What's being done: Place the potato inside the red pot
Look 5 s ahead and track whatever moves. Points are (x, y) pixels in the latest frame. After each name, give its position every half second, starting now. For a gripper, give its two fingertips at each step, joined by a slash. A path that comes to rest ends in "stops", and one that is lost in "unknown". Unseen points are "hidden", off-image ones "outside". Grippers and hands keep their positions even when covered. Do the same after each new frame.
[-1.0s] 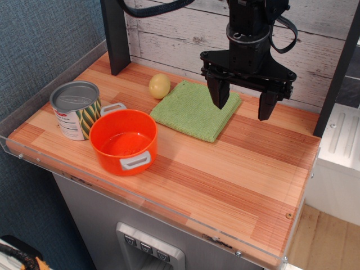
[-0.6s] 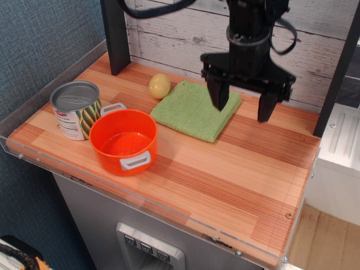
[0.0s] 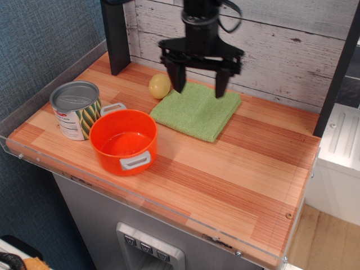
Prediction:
yellow potato: (160, 86) (160, 86) (160, 86) (153, 86) (149, 86) (149, 85) (147, 85) (137, 66) (136, 75) (124, 110) (128, 126)
black robot gripper: (179, 93)/(218, 98) (152, 74)/(188, 79) (140, 77)/(174, 81) (137, 83)/(170, 86) (134, 89)/(167, 92) (134, 95)/(165, 98) (133, 94)/(159, 96) (122, 78)/(152, 79) (120, 89)/(153, 89) (110, 123)/(143, 122) (109, 135)/(143, 134)

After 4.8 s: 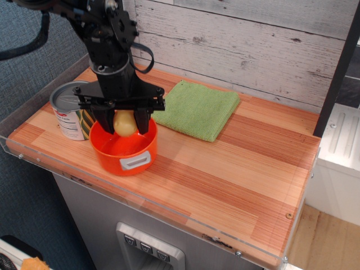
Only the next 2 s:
yellow potato: (125, 121) (132, 133) (136, 142) (133, 146) (133, 146)
black robot gripper: (111, 134)/(143, 134) (105, 137)/(142, 135) (100, 130)/(142, 128) (98, 107)/(142, 105) (98, 86)/(143, 83)

